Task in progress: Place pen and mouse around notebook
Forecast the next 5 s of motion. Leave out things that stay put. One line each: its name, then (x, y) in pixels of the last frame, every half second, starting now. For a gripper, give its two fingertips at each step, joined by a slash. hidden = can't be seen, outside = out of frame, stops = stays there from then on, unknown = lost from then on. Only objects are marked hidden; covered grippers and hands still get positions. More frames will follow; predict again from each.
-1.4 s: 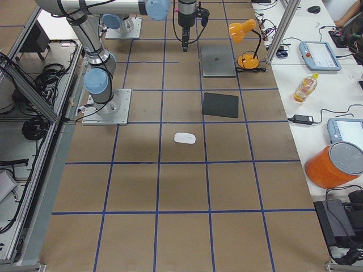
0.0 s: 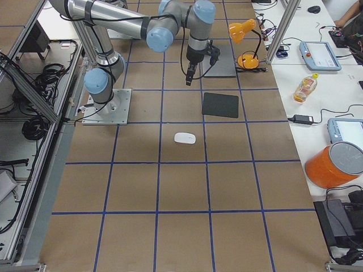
white computer mouse: (185, 138) (185, 138) (185, 138) (185, 138) (185, 138) (185, 138) (185, 138) (188, 137) (194, 135) (200, 132) (207, 125)
pink pen: hidden hidden (182, 10) (182, 10) (182, 10) (182, 9) (183, 9) (184, 16) (184, 29) (185, 42) hidden
right gripper: (188, 85)/(188, 82) (185, 111)/(186, 107) (183, 134)/(183, 130) (184, 139)/(184, 133) (185, 143)/(185, 136) (185, 144)/(185, 137) (185, 145)/(185, 137) (188, 144)/(188, 136) (194, 141)/(194, 134) (200, 138)/(201, 131) (207, 131)/(208, 124)
left gripper: outside outside (181, 6)/(181, 3) (181, 8)/(181, 6) (181, 11)/(181, 8) (181, 10)/(181, 8) (183, 10)/(182, 8) (184, 17)/(183, 15) (186, 29)/(183, 28) (187, 41)/(184, 41) (190, 47)/(184, 45)

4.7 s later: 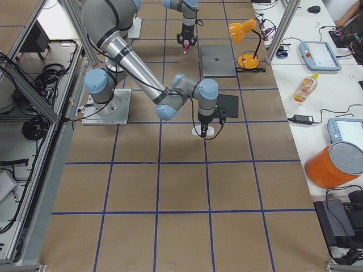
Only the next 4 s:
white computer mouse: (203, 131) (211, 120) (218, 108) (224, 101) stops
pink pen: (185, 48) hidden hidden hidden hidden (186, 63) stops
right gripper: (203, 137)/(204, 130) (211, 125)/(212, 118) (219, 113)/(220, 107) (225, 103)/(225, 97) (222, 97)/(223, 92) (215, 85)/(216, 81) (201, 63)/(201, 60) (194, 55)/(194, 52) (191, 53)/(191, 50)
left gripper: (188, 47)/(184, 46) (191, 47)/(184, 45) (194, 47)/(184, 43) (196, 41)/(185, 36) (194, 22)/(189, 18) (193, 11)/(192, 8) outside outside outside

